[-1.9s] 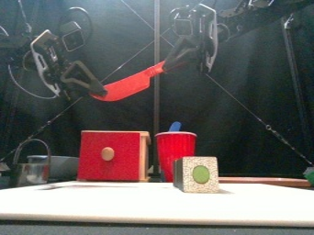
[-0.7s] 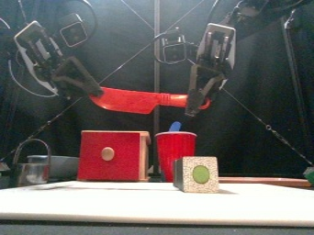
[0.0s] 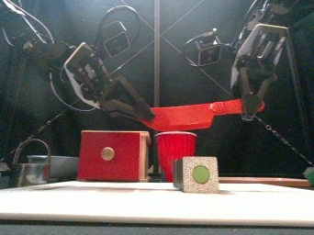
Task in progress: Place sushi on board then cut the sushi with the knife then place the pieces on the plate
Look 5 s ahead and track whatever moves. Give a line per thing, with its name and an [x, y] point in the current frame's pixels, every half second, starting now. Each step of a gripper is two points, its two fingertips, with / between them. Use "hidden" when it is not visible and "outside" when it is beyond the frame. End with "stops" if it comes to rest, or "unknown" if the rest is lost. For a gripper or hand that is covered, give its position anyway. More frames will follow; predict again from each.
red plastic knife: [198, 115] [207, 128] [208, 136] [207, 139] [208, 142] [209, 143] [208, 142] [207, 142] [206, 142] [204, 141] [203, 142]
robot's left gripper: [152, 118]/[151, 117] [159, 132]/[158, 132] [162, 142]/[162, 142] [160, 146]/[160, 146] [160, 147]/[159, 147] [160, 147]/[160, 147] [160, 139]/[160, 138] [160, 144]/[160, 143] [160, 144]/[159, 144] [158, 141]/[158, 141] [157, 142]/[157, 142]
robot's right gripper: [251, 119]/[250, 121] [261, 133]/[260, 134] [263, 139]/[262, 140] [261, 142]/[260, 143] [262, 144]/[261, 145] [260, 147]/[259, 148] [259, 145]/[258, 146] [260, 147]/[259, 148] [258, 147]/[258, 148] [256, 146]/[255, 147] [254, 146]/[253, 147]

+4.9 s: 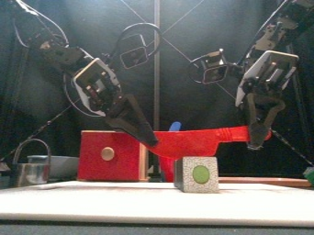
red plastic knife: [203, 141] [202, 150] [203, 145] [205, 139] [206, 134] [207, 141] [208, 143] [209, 153] [210, 171] [208, 153] [210, 126]
robot's left gripper: [157, 140]/[157, 140] [156, 152]/[155, 151] [154, 169]/[154, 169] [156, 153]/[156, 152] [156, 129]/[156, 128] [157, 140]/[156, 140] [157, 139]/[156, 138] [157, 148]/[157, 147] [156, 170]/[155, 170] [159, 147]/[158, 147] [161, 116]/[161, 115]
robot's right gripper: [254, 145]/[253, 146] [254, 154]/[253, 154] [258, 178]/[257, 178] [249, 162]/[248, 162] [257, 139]/[256, 140] [261, 147]/[260, 148] [263, 147]/[262, 147] [265, 153]/[263, 154] [266, 176]/[265, 176] [259, 158]/[258, 159] [255, 132]/[254, 133]

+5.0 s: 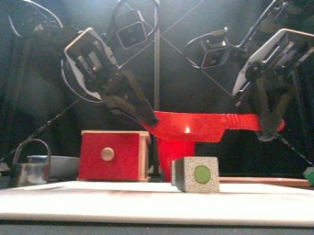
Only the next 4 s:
red plastic knife: [210, 126] [216, 138] [217, 138] [216, 140] [214, 141] [215, 150] [218, 166] [218, 129] [208, 112]
robot's left gripper: [161, 116]/[161, 115] [162, 137]/[162, 137] [162, 136]/[162, 135] [164, 138]/[163, 137] [164, 137]/[163, 136] [162, 144]/[162, 144] [158, 161]/[158, 160] [163, 121]/[162, 120] [172, 93]/[169, 83]
robot's right gripper: [255, 132]/[254, 133] [266, 134]/[264, 135] [268, 136]/[266, 138] [267, 151]/[265, 152] [259, 141]/[258, 142] [262, 147]/[260, 148] [277, 168]/[275, 169] [268, 140]/[266, 141] [260, 122]/[258, 123]

